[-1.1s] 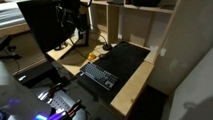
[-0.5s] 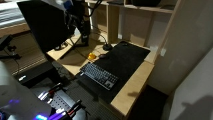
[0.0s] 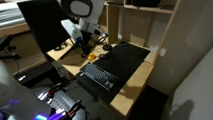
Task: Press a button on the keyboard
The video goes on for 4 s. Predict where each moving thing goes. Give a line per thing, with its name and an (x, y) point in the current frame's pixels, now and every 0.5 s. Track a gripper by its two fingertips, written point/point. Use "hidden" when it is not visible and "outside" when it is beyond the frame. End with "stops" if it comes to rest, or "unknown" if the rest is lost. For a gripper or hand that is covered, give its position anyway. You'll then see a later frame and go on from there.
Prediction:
black robot gripper: (82, 57)/(85, 57) (80, 60)/(82, 60) (80, 70)/(82, 70) (81, 72)/(82, 72) (82, 74)/(84, 75) (81, 75)/(83, 75) (82, 76)/(84, 77) (83, 77)/(85, 78) (84, 79)/(86, 79)

